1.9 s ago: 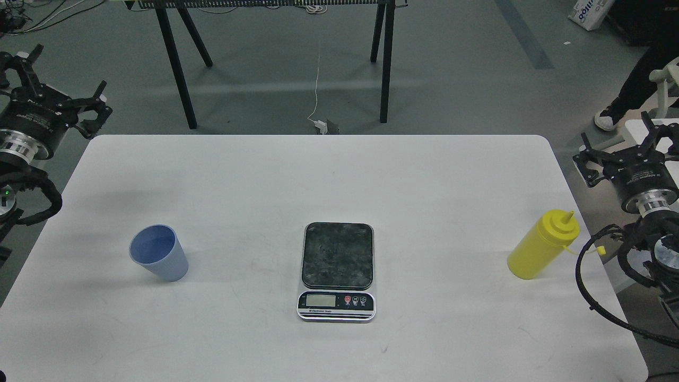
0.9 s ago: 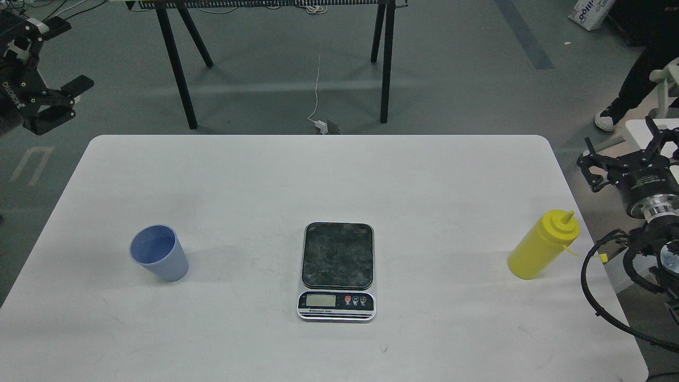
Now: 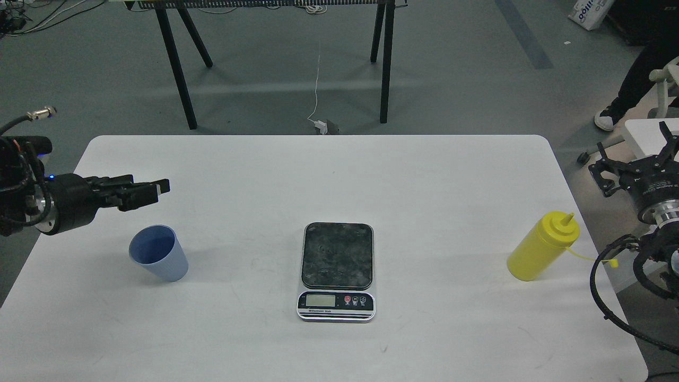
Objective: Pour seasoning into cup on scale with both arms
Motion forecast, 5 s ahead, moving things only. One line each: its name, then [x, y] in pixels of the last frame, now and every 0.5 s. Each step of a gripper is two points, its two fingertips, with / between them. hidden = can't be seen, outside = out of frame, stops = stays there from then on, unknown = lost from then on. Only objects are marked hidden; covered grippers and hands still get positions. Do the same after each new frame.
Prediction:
blue plastic cup: [159, 254] [159, 254] [178, 231] [197, 207] [278, 204] [348, 220] [351, 239] [334, 231] [329, 230] stops
robot's left gripper: [169, 187]/[136, 182] [167, 237]/[141, 222] [163, 235]/[159, 234] [170, 222]/[169, 221] [269, 166]/[269, 166] [360, 207]/[360, 206] [348, 219]/[346, 217] [338, 219]/[327, 206] [348, 213]/[323, 190] [362, 105]/[332, 115] outside/[265, 8]
robot's right gripper: [664, 125]/[606, 143] [665, 127]/[607, 145] [666, 132]/[608, 149] [668, 137]/[610, 153] outside/[637, 154] outside/[643, 156] outside/[643, 156] outside/[641, 158] outside/[640, 158] outside/[642, 168] outside/[643, 230]

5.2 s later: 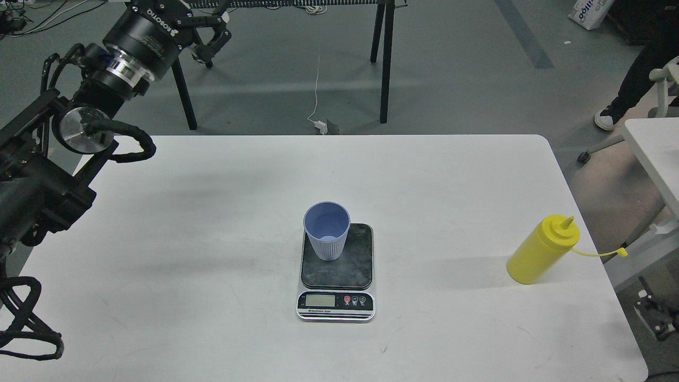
yellow squeeze bottle: [543, 249] [543, 249] [543, 249] [543, 249] [543, 249] [543, 246] [543, 243] [541, 238] [537, 224] [505, 167] [438, 125]
robot's right gripper: outside/[648, 287] [644, 313]/[588, 327] [601, 277]/[549, 290] [583, 266]/[533, 276] [579, 249]/[530, 259] [580, 239]/[533, 247] [564, 232]/[519, 240] [557, 225]/[524, 232] [553, 214]/[522, 220] [524, 142]/[492, 152] [442, 54]/[416, 82]

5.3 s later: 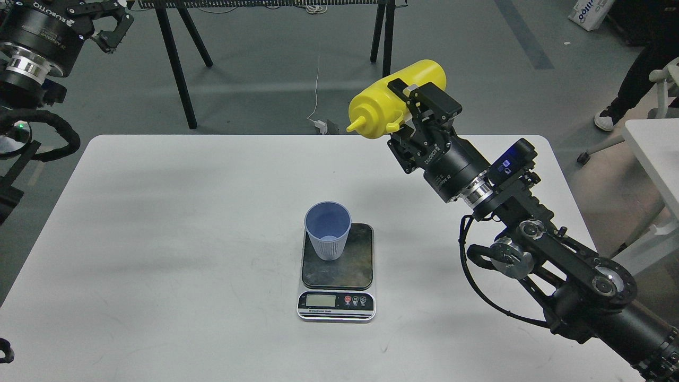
yellow squeeze bottle: [397, 99] [367, 117] [337, 134] [339, 136] [351, 122] [403, 88] [484, 82] [549, 95] [553, 162] [524, 205] [512, 214]
robot's right gripper: [391, 81]/[381, 105] [333, 113]/[343, 122] [311, 142]/[326, 134] [312, 158]/[327, 145] [318, 152]/[333, 140] [385, 82]/[393, 90] [482, 68]/[469, 89] [561, 71]/[530, 86] [578, 155]/[550, 158] [537, 198]/[510, 200] [526, 204]/[495, 208]

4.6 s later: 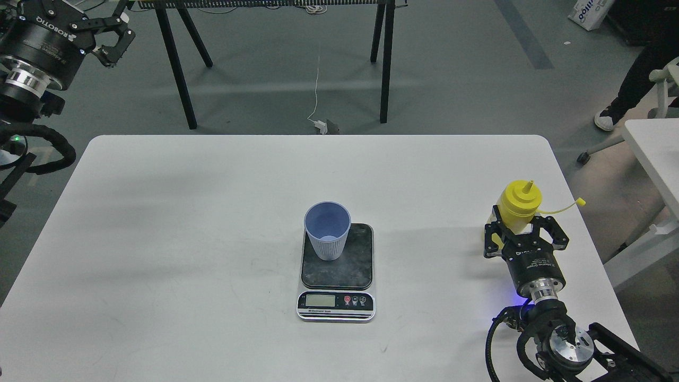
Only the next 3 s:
robot's left gripper: outside outside/[122, 1] outside/[122, 4] outside/[122, 3] outside/[114, 0] outside outside/[106, 16]
robot's right gripper: [526, 204]/[500, 207] [525, 205]/[493, 208] [532, 214]/[488, 219] [537, 233]/[491, 237] [570, 244]/[521, 251] outside/[630, 176] outside/[620, 57]

